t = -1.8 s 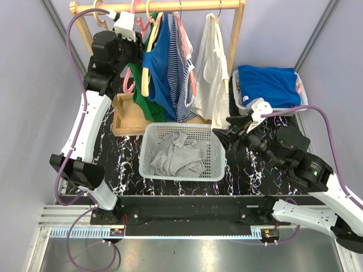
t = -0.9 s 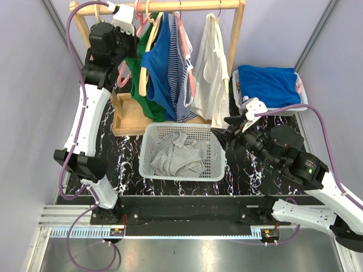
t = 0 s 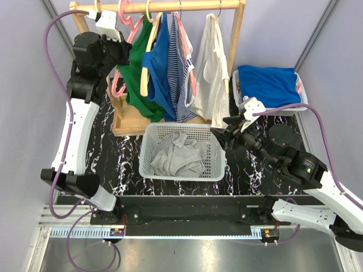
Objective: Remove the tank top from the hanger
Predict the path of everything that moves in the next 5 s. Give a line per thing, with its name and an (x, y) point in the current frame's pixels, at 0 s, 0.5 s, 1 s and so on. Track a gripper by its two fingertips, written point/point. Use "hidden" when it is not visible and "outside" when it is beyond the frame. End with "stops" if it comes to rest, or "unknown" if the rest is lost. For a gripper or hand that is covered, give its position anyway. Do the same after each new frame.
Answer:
green tank top: (141, 73) (132, 79) (122, 89) (124, 96) (139, 100) (152, 98) (165, 97) (173, 111) (173, 126) (172, 129) (170, 129)
pink plastic hanger: (128, 49) (116, 57) (104, 68) (103, 72) (114, 68) (129, 60) (152, 65) (169, 93) (172, 110) (171, 114) (169, 113)
robot's left gripper: (129, 44)/(129, 44) (121, 48)/(121, 49) (100, 77)/(101, 78) (79, 73)/(80, 73) (73, 72)/(74, 73) (99, 83)/(100, 84) (135, 60)/(136, 61) (154, 100)/(155, 101) (156, 113)/(157, 114) stops
robot's right gripper: (211, 128)/(223, 119) (212, 129)/(224, 120) (214, 130)/(226, 120) (215, 130)/(226, 121) (217, 130)/(229, 121) (220, 130)/(232, 120) (228, 129)/(240, 120) (223, 124)/(237, 113) (199, 117)/(215, 105) (191, 113)/(205, 102) (184, 109)/(194, 102)

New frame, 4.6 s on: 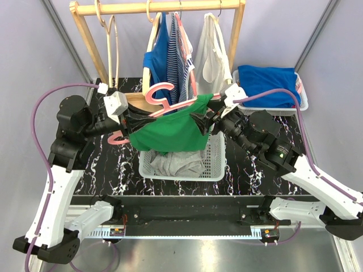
green tank top: (172, 129) (170, 129) (174, 130) (187, 129) (190, 125) (189, 125) (183, 131) (173, 139) (171, 148) (172, 151) (172, 150)
pink plastic hanger: (171, 114) (169, 113) (173, 115) (173, 116) (175, 114) (177, 110) (180, 102) (181, 104) (182, 119) (186, 126) (189, 125)
robot's left gripper: (156, 116)/(156, 117) (156, 115)/(157, 116) (156, 117)/(157, 118) (157, 118)/(158, 119) (158, 117)/(159, 117) (159, 117)/(159, 118) (160, 106)/(161, 106) (162, 104)/(163, 105) (169, 122)/(169, 123) (172, 128)/(172, 129) (176, 124)/(176, 125)
robot's right gripper: (191, 113)/(204, 102) (184, 109)/(193, 102) (206, 104)/(206, 104) (242, 101)/(242, 101) (251, 89)/(251, 89) (255, 94)/(255, 94) (242, 111)/(242, 111) (225, 115)/(241, 111) (232, 104)/(248, 92) (204, 120)/(211, 107) (198, 129)/(203, 114)

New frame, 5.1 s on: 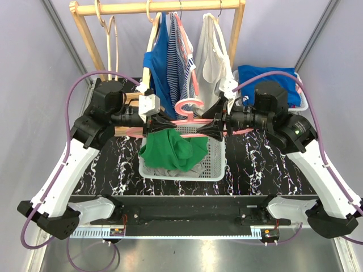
pink plastic hanger: (189, 125) (199, 129) (211, 130) (215, 130) (216, 132) (217, 132) (221, 133) (234, 135) (244, 136) (223, 140) (205, 138)
robot's left gripper: (177, 124)/(177, 125) (178, 126)/(178, 127) (175, 114)/(176, 129) (174, 118)/(174, 121) (171, 104)/(175, 122) (174, 113)/(174, 115) (173, 114)/(173, 114) (157, 104)/(157, 104) (178, 109)/(183, 133) (161, 94)/(169, 125) (177, 116)/(178, 143)
robot's right gripper: (198, 130)/(202, 117) (200, 128)/(200, 128) (216, 129)/(216, 129) (219, 128)/(219, 128) (219, 130)/(219, 130) (219, 131)/(219, 131) (221, 132)/(221, 132) (241, 133)/(241, 133) (251, 133)/(251, 133) (228, 138)/(228, 138) (210, 137)/(210, 137)

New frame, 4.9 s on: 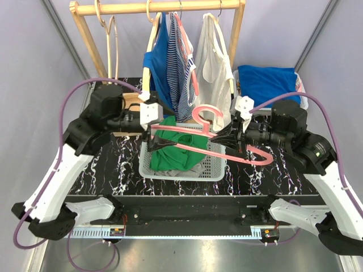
pink plastic hanger: (209, 139) (197, 137) (192, 136) (187, 134) (162, 129) (116, 112) (107, 101) (107, 103) (110, 97) (122, 63) (123, 50)
robot's left gripper: (175, 115)/(177, 143) (178, 122)/(178, 141) (177, 131)/(177, 135) (176, 133)/(176, 134) (150, 130)/(151, 131) (99, 124)/(100, 125) (97, 106)/(98, 107) (100, 105)/(100, 106) (109, 101)/(110, 101) (119, 63)/(120, 63) (118, 46)/(119, 46)
robot's right gripper: (212, 137)/(212, 137) (203, 135)/(203, 135) (199, 135)/(199, 135) (199, 134)/(199, 134) (208, 130)/(216, 114) (216, 122)/(227, 108) (216, 124)/(226, 110) (217, 124)/(228, 110) (218, 123)/(228, 109) (221, 123)/(231, 109) (219, 125)/(230, 112)

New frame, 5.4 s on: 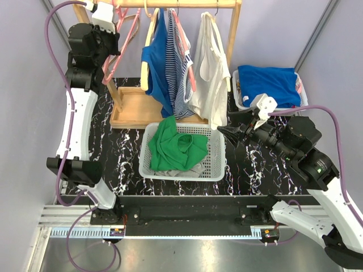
robot's left gripper: (117, 34)/(117, 34) (119, 39)/(120, 39) (117, 36)/(117, 36) (118, 39)/(118, 39) (109, 49)/(120, 53) (84, 43)/(113, 50) (30, 34)/(63, 31) (53, 44)/(79, 40) (61, 39)/(86, 37) (77, 41)/(95, 41) (86, 42)/(89, 42)

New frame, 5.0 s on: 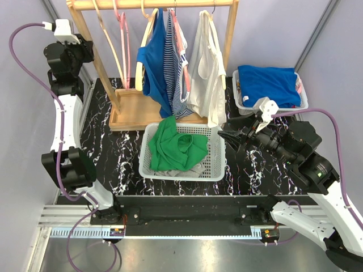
pink plastic hanger: (124, 45) (129, 48) (135, 50) (140, 51) (140, 51) (141, 51) (143, 51) stops
wooden clothes rack: (156, 64) (160, 67) (166, 69) (171, 70) stops
blue tank top: (156, 64) (160, 66) (166, 69) (172, 71) stops
thick wooden hanger: (146, 45) (151, 48) (159, 51) (165, 53) (164, 53) (166, 52) (169, 51) (172, 50) stops
robot's left gripper: (85, 42)/(90, 41) (88, 43)/(91, 43) (98, 53)/(101, 53) (99, 60)/(122, 64) (105, 81)/(127, 88) (109, 92)/(130, 100) (109, 91)/(131, 99) (110, 90)/(131, 99) stops
robot's right gripper: (218, 131)/(227, 120) (219, 131)/(228, 120) (219, 130)/(228, 119) (195, 99)/(205, 91) (170, 56)/(181, 50) (151, 49)/(163, 43) (166, 51)/(178, 47) (175, 53)/(188, 48) (181, 43)/(198, 36) (175, 46)/(189, 38) (173, 51)/(183, 45)

